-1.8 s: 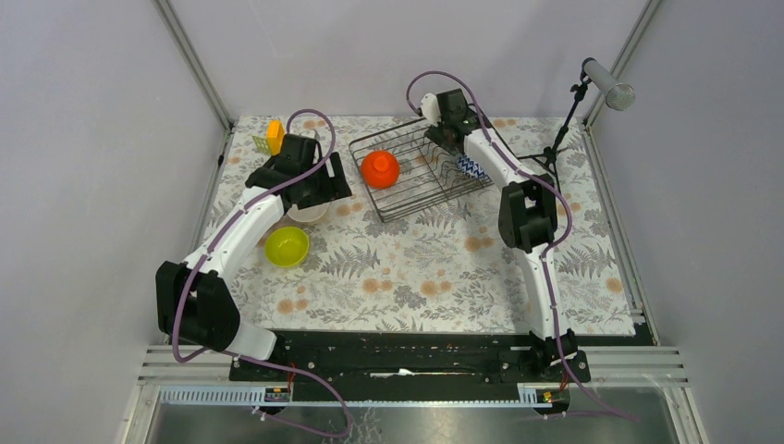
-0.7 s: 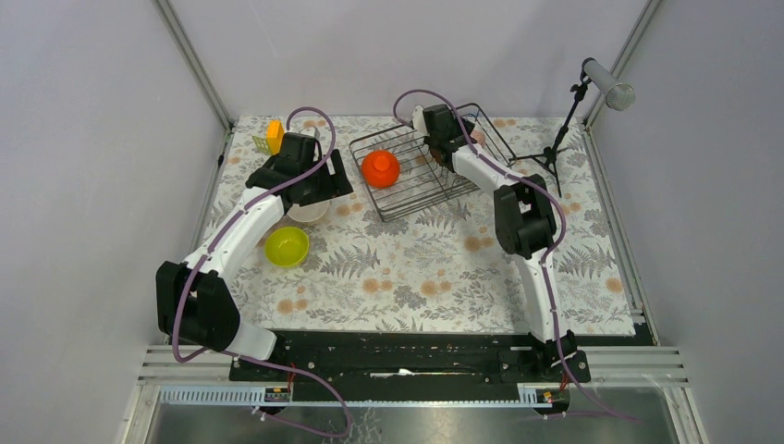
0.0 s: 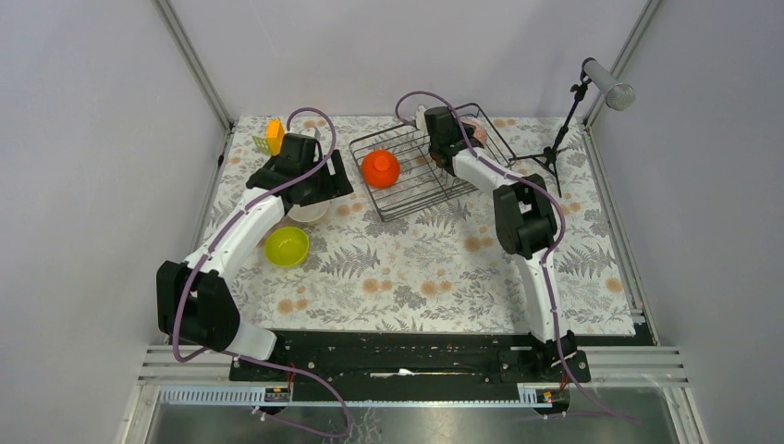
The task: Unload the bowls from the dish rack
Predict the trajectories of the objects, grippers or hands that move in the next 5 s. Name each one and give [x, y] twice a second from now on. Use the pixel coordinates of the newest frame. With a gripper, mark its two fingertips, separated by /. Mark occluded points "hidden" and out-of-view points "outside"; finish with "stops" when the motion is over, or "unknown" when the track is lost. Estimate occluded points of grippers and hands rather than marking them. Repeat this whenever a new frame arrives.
dark floral patterned bowl: [470, 135] [470, 135] [476, 114] [472, 109] hidden [433, 151] [474, 225] [483, 227] [488, 223] stops
robot's right gripper: [471, 132]/[474, 127] [475, 124]/[475, 124] [479, 104]/[479, 104] [469, 96]/[469, 96] [449, 92]/[449, 92] [456, 162]/[456, 162] [497, 240]/[497, 240] [504, 238]/[504, 238] [500, 233]/[510, 241] [497, 180]/[524, 189] [454, 155]/[485, 142]

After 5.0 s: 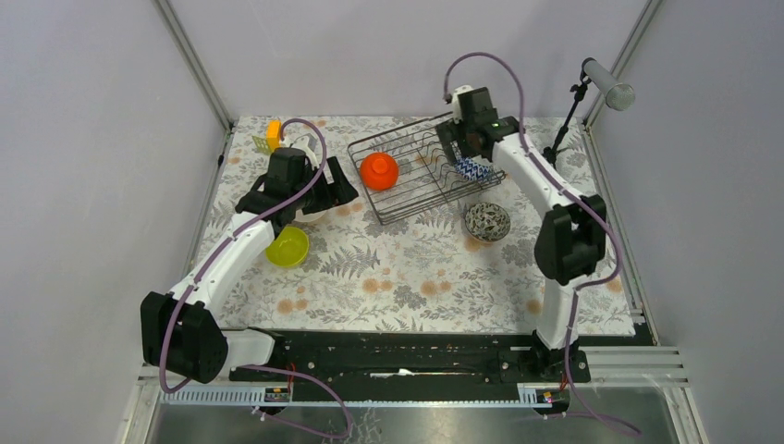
blue patterned bowl with red interior: [474, 164] hidden hidden hidden [485, 159] [488, 158] [489, 155] [494, 135] [489, 123] [469, 164] [476, 212]
robot's right gripper: [454, 156]/[485, 142] [456, 169]/[479, 146] [464, 170]/[484, 145] [472, 161]/[489, 140] [478, 158]/[485, 147] [487, 150]/[490, 146] [493, 140]/[493, 139] [500, 124]/[500, 123] [506, 106]/[508, 106] [495, 173]/[497, 173] [493, 225]/[494, 226]

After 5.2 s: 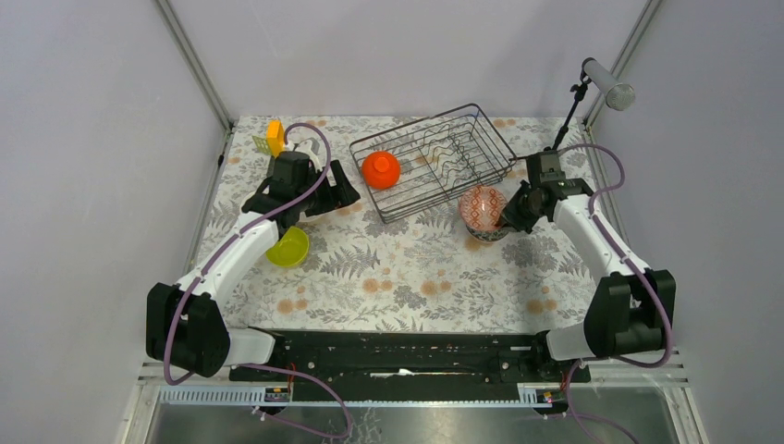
blue patterned bowl with red interior: [483, 209] [484, 217] [486, 216] [489, 221] stops
robot's left gripper: [333, 203]/[358, 195] [334, 204]/[359, 195] [334, 200]/[360, 191] [334, 200]/[359, 191] [335, 196]/[360, 187] [339, 185]/[364, 176] [345, 187]/[367, 179] [365, 183]/[367, 182] stops
robot's right gripper: [498, 224]/[499, 225] [499, 233]/[500, 234] [498, 230]/[501, 233] [498, 216]/[515, 229] [486, 195]/[509, 205] [417, 154]/[447, 160] [400, 153]/[428, 156] [390, 163]/[416, 164] [387, 166]/[412, 167] [385, 173]/[410, 175] [380, 170]/[402, 175]

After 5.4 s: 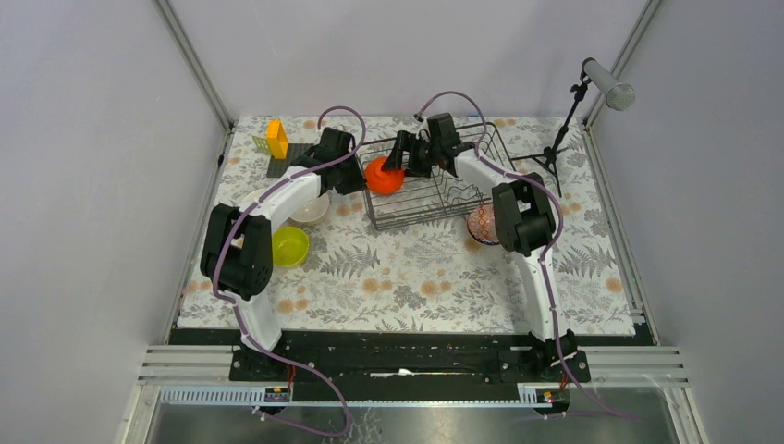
orange bowl: [385, 175] [385, 171] [390, 159] [382, 152] [374, 145] [368, 139] [369, 142] [354, 165] [305, 212] [280, 233] [276, 241]
robot's left gripper: [365, 187]/[366, 187] [362, 191]/[370, 188] [347, 177]/[362, 172] [330, 163]/[350, 147] [345, 146]/[352, 130] [349, 140]/[351, 127] [352, 133]/[352, 129] [360, 144]/[360, 144] [319, 193]/[319, 193] [293, 222]/[293, 222] [293, 227]/[293, 227]
robot's right gripper: [382, 169]/[402, 174] [385, 164]/[402, 168] [392, 155]/[409, 159] [392, 145]/[407, 151] [385, 135]/[393, 145] [385, 130]/[389, 141] [385, 130]/[388, 141] [385, 131]/[392, 146] [396, 161]/[419, 169] [407, 164]/[435, 169] [413, 165]/[442, 169]

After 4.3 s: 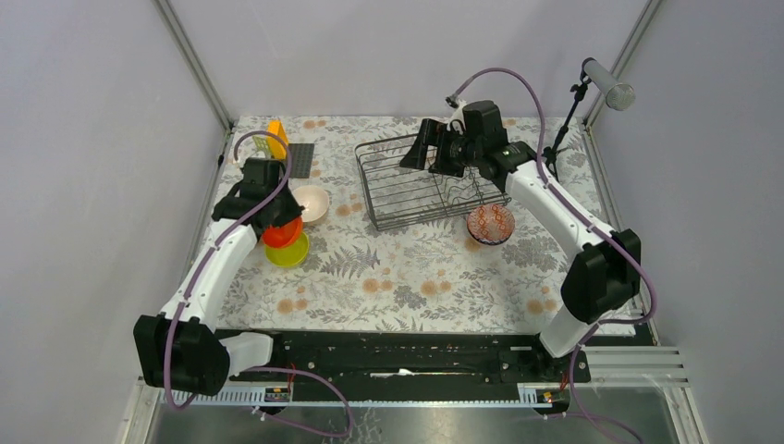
orange bowl: [282, 229] [278, 238] [269, 225] [265, 210] [264, 207] stops
robot's left gripper: [298, 212]/[298, 212] [295, 226]/[295, 226] [280, 204]/[280, 204] [276, 194]/[276, 194] [279, 194]/[279, 194] [276, 195]/[281, 194] [274, 183]/[283, 179] [277, 203]/[305, 190] [299, 209]/[328, 200] [309, 206]/[336, 198] [309, 208]/[337, 200]
robot's right gripper: [401, 163]/[428, 169] [411, 166]/[440, 170] [414, 167]/[444, 170] [416, 165]/[446, 166] [417, 166]/[448, 166] [419, 165]/[451, 165] [440, 178]/[473, 176] [466, 188]/[502, 188] [489, 207]/[522, 214] [490, 206]/[524, 207] [477, 191]/[510, 191]

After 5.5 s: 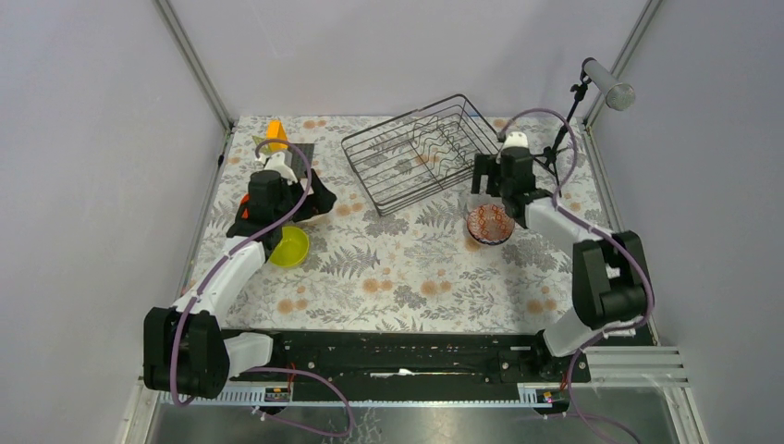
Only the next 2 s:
robot's left gripper: [307, 203]/[334, 196] [285, 194]/[317, 186] [269, 219]/[302, 211] [273, 214]/[305, 209] [276, 211]/[308, 209]
robot's right gripper: [477, 179]/[509, 179] [515, 188]/[549, 195] [521, 204]/[554, 210] [517, 212]/[549, 217] [516, 210]/[548, 215]

